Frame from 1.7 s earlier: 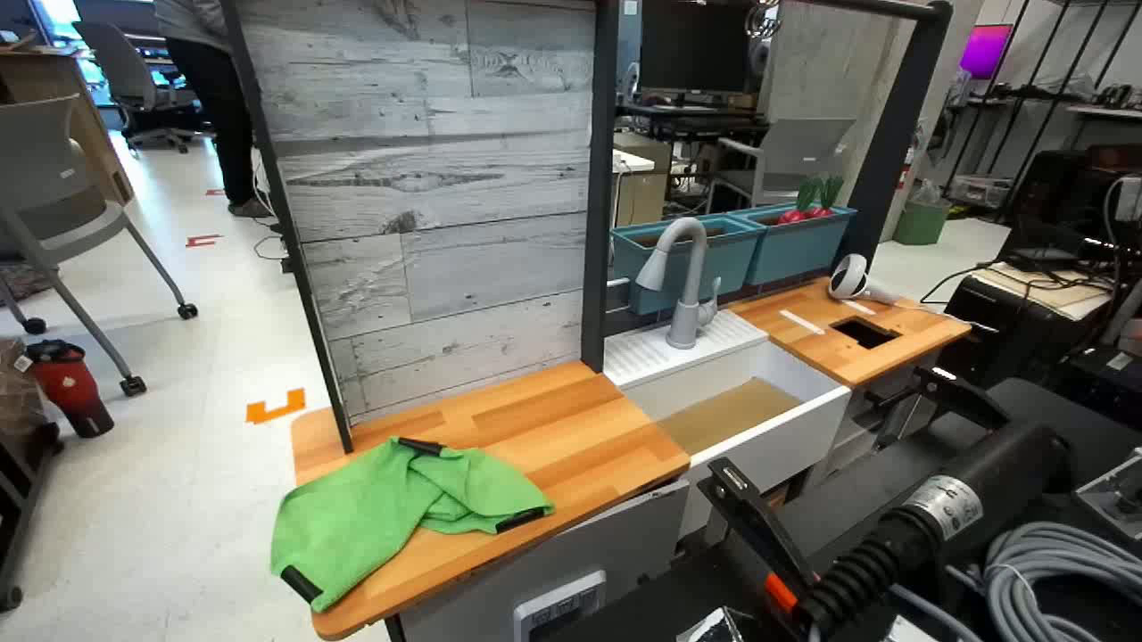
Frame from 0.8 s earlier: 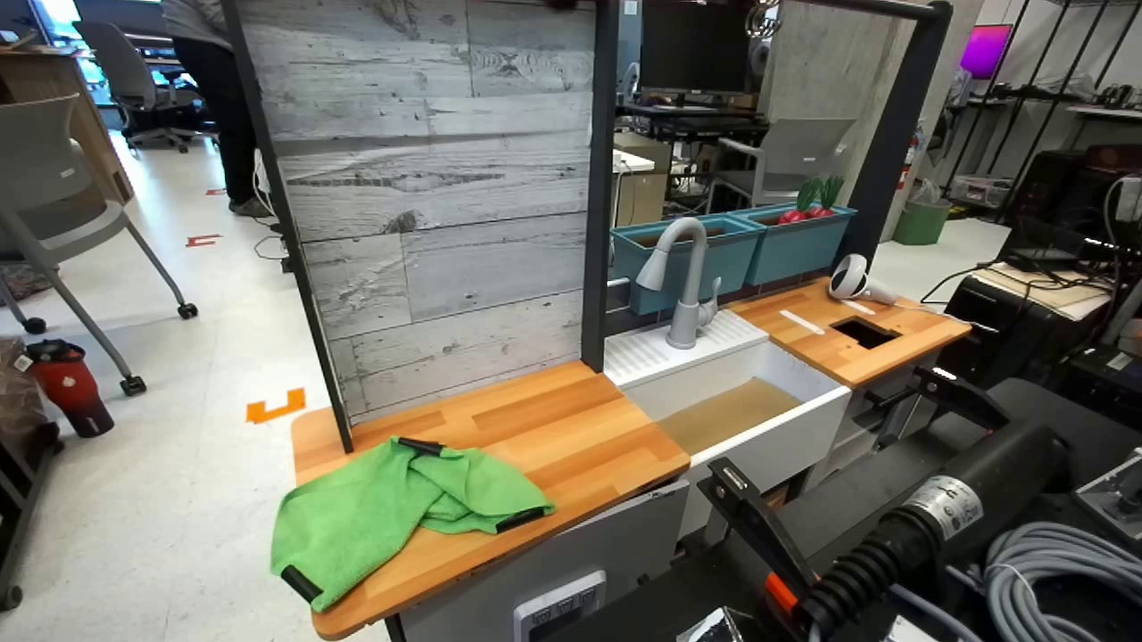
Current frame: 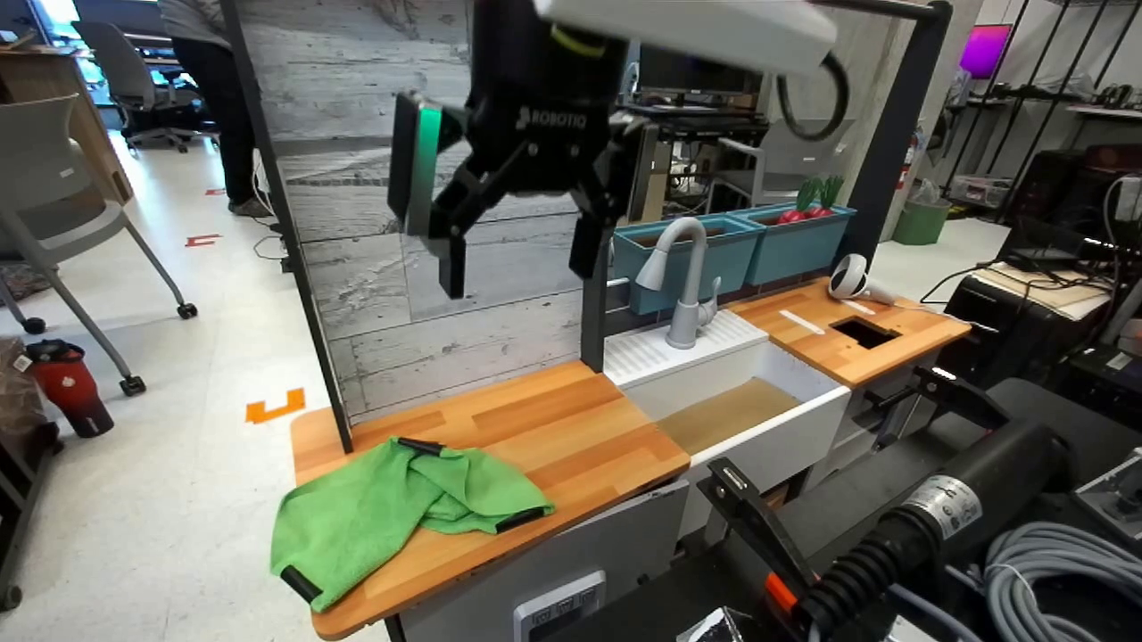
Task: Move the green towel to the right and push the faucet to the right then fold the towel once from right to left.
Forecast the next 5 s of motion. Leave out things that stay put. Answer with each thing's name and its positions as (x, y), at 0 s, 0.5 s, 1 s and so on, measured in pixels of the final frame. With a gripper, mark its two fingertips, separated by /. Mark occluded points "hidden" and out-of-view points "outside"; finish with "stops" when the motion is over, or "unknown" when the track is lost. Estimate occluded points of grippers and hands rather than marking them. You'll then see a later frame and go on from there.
green towel: (396, 512) (396, 512) (396, 512) (396, 512) (396, 512) (396, 512) (396, 506) (439, 483) (501, 455) (528, 446) (526, 460)
gripper: (574, 276)/(457, 293) (551, 362)/(450, 386) (556, 360)/(456, 386) (514, 412)/(413, 453) (453, 429)/(359, 467) (417, 473)/(326, 513) (418, 487)/(332, 526) (449, 467)/(369, 496) (512, 450)/(443, 469) (538, 443)/(471, 457) (533, 457)/(462, 478)

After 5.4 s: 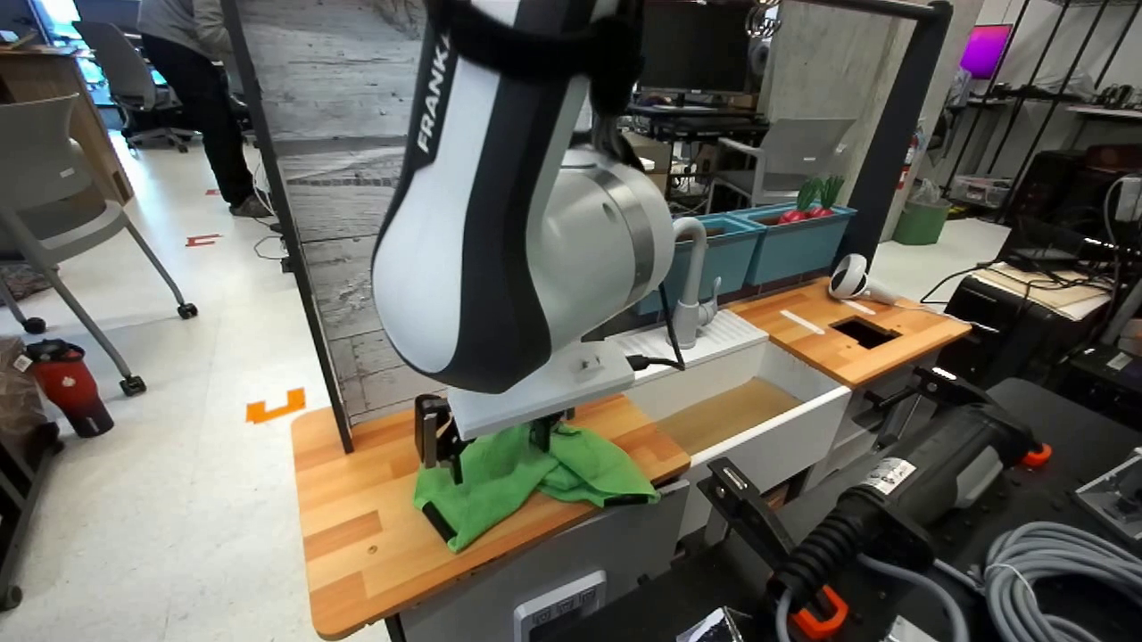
gripper: (539, 447)/(460, 476) (604, 370)/(521, 394) (720, 286)/(639, 289) (722, 288)/(641, 291) (706, 260)/(629, 253) (732, 231)/(660, 210) (737, 231)/(676, 202) (717, 247)/(662, 217) (673, 261)/(636, 240) (665, 259)/(652, 252) (668, 262)/(654, 254)

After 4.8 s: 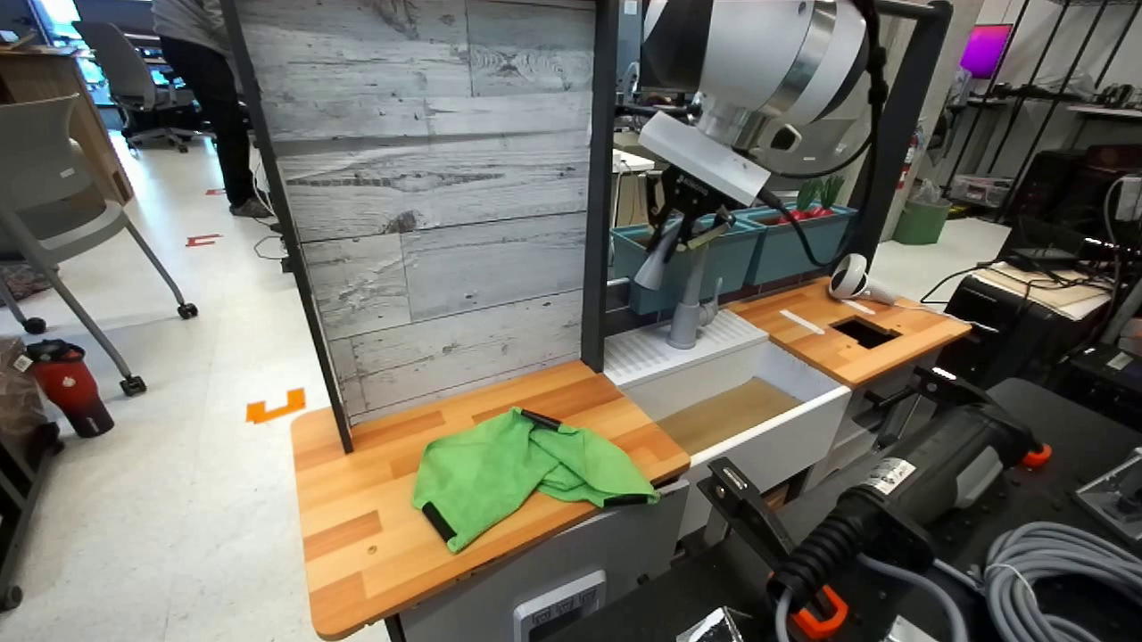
gray toy faucet: (676, 280) (682, 281) (694, 284) (705, 284) (705, 284) (705, 284) hidden hidden hidden (705, 284) (705, 284)
gripper: (666, 261)/(652, 253) (675, 263)/(661, 256) (717, 271)/(701, 267) (841, 278)/(824, 279) (856, 282)/(810, 289) (805, 313)/(741, 327) (726, 353)/(661, 372) (684, 410)/(620, 434) (655, 446)/(590, 466) (623, 448)/(595, 453) (581, 413)/(580, 413)

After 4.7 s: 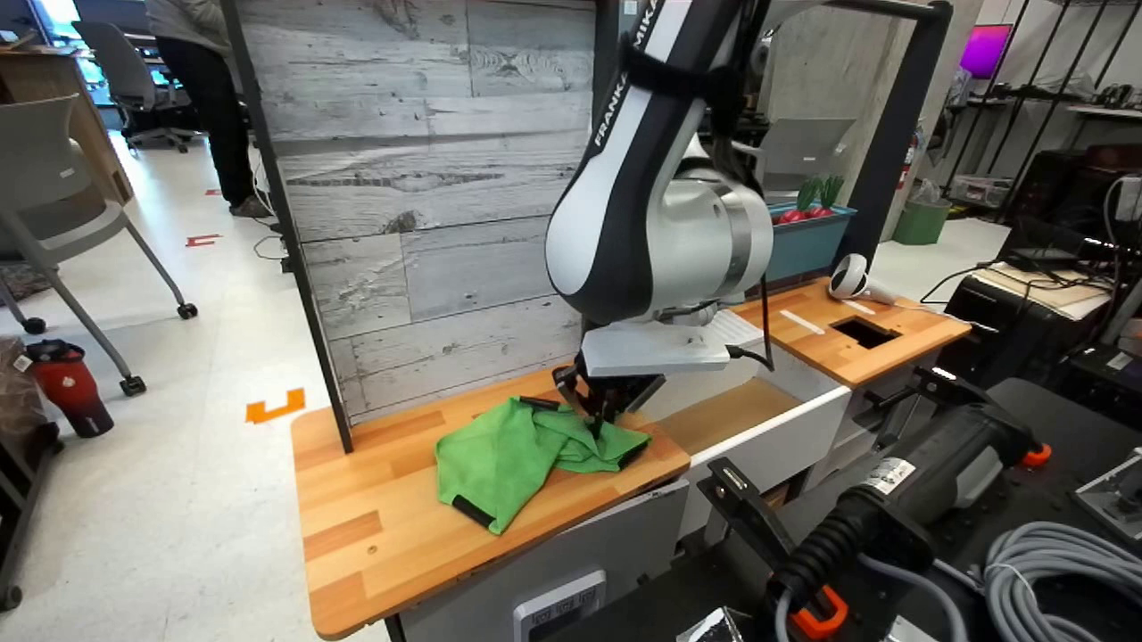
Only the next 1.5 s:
green towel: (526, 457) (498, 457) (469, 457) (467, 474)
gripper: (604, 434)/(595, 435) (552, 392)/(551, 392) (484, 392)/(483, 392) (470, 444)/(469, 444)

